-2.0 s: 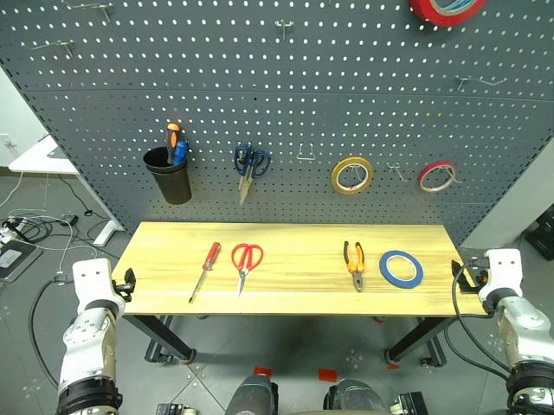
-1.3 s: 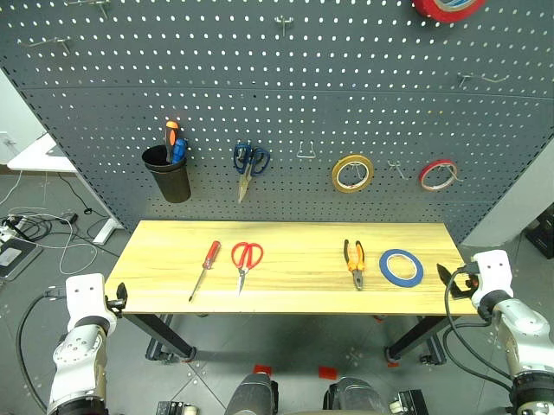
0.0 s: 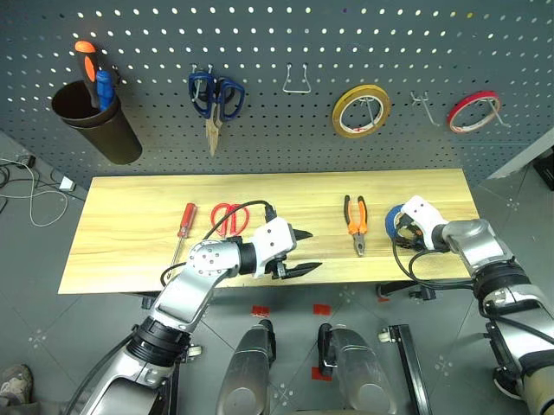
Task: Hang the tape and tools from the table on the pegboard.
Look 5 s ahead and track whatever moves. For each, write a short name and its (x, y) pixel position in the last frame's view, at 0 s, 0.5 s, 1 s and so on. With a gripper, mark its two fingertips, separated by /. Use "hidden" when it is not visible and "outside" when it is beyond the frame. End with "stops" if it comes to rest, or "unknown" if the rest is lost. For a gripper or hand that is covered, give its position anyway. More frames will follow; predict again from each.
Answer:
blue tape roll: (406, 227) (424, 208) (440, 158) (429, 120) (418, 118) (413, 120) (412, 121) (409, 120) (418, 124) (416, 119) (423, 121)
orange-handled pliers: (357, 223) (359, 223) (358, 223) (358, 222) (356, 221) (352, 220) (349, 220) (293, 141) (275, 24) (292, 34) (297, 58)
left gripper: (313, 235)/(323, 263) (328, 214)/(340, 244) (331, 179)/(348, 206) (313, 189)/(330, 215) (271, 236)/(279, 262) (265, 241)/(272, 268) (262, 235)/(273, 260) (232, 208)/(252, 227) (227, 155)/(251, 173) (238, 153)/(262, 171) (228, 176)/(254, 189)
right gripper: (394, 240)/(419, 233) (407, 224)/(419, 221) (412, 184)/(424, 178) (390, 167)/(409, 161) (349, 207)/(383, 203) (341, 224)/(368, 221) (344, 226)/(358, 224) (292, 156)/(304, 153) (271, 47)/(284, 42) (286, 60)/(298, 56) (291, 101)/(310, 95)

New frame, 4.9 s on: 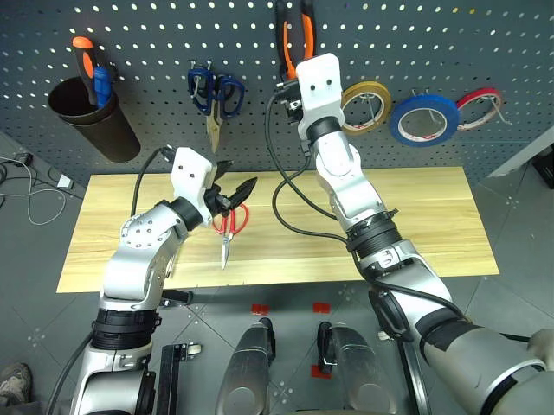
blue tape roll: (423, 120) (422, 123) (415, 122) (417, 125) (415, 126) (415, 128) (417, 128) (409, 126) (407, 120) stops
orange-handled pliers: (297, 56) (299, 63) (299, 65) (300, 68) (297, 72) (300, 73) (299, 73) (290, 73) (285, 66) (283, 59) (285, 61)
red-handled scissors: (228, 229) (229, 228) (229, 228) (227, 231) (220, 226) (205, 143) (216, 129) (207, 125) (200, 118) (198, 112) (197, 115)
red-handled screwdriver: (181, 236) (182, 235) (183, 234) (184, 236) (182, 238) (185, 237) (184, 238) (180, 239) (176, 238) (172, 237) (157, 238)
left gripper: (234, 161)/(258, 177) (204, 236)/(240, 234) (211, 248)/(237, 247) (220, 244)/(227, 244) (212, 237)/(219, 238) (193, 161)/(203, 162) (203, 141)/(212, 144) (181, 230)/(211, 230) (167, 242)/(200, 243) (161, 231)/(189, 232) (154, 227)/(164, 229)
right gripper: (291, 85)/(304, 81) (293, 165)/(334, 149) (276, 238)/(302, 207) (285, 255)/(305, 221) (301, 265)/(317, 225) (300, 234)/(321, 194) (295, 219)/(318, 178) (274, 234)/(299, 198) (256, 239)/(281, 203) (241, 246)/(265, 207) (247, 237)/(268, 197)

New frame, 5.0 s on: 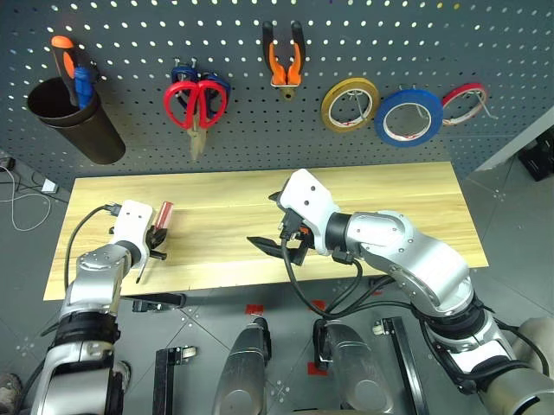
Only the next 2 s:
blue tape roll: (409, 118) (407, 126) (405, 134) (399, 140) (391, 144)
orange-handled pliers: (285, 61) (289, 70) (294, 80) (294, 87) (289, 96)
red-handled scissors: (197, 115) (204, 121) (212, 127) (215, 133) (215, 137)
red-handled screwdriver: (157, 238) (108, 156) (59, 74) (65, 67) (114, 121)
left gripper: (154, 227)/(164, 229) (99, 139)/(114, 137) (43, 50)/(64, 45) (46, 37)/(78, 38) (76, 60)/(131, 73)
right gripper: (247, 237)/(268, 197) (244, 218)/(270, 179) (242, 199)/(271, 161) (245, 195)/(276, 158) (255, 202)/(286, 167)

